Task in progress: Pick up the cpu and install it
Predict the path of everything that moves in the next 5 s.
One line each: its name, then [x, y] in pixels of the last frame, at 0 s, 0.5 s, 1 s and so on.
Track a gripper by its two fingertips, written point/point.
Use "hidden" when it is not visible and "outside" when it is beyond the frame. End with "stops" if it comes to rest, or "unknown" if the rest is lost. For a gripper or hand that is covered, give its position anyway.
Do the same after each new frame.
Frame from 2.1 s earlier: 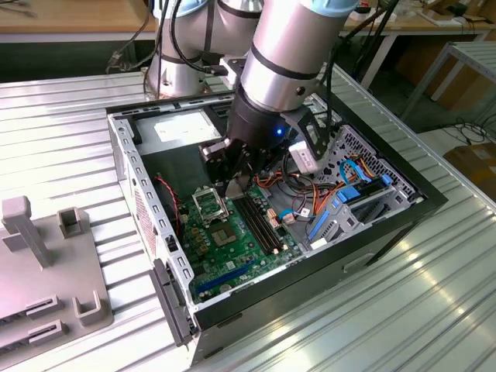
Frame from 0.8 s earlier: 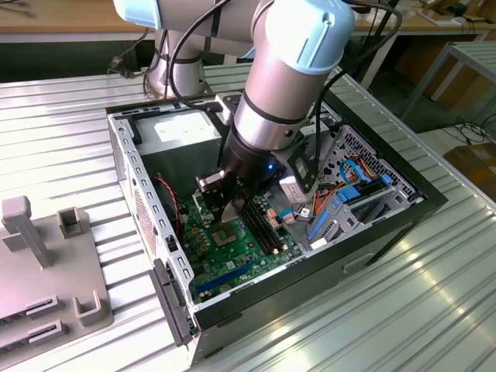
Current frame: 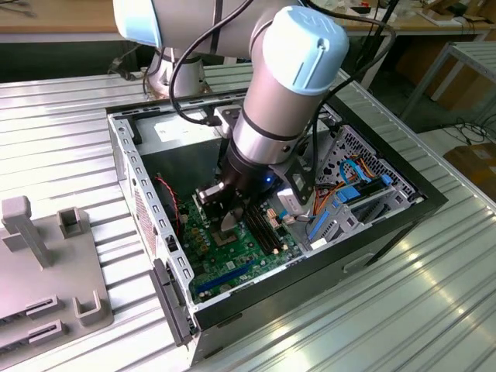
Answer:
silver square CPU: [228, 221] [227, 225] [226, 228] [226, 229] stops
gripper: [236, 218]/[217, 224] [234, 222]/[216, 228] [233, 227]/[215, 233] stops

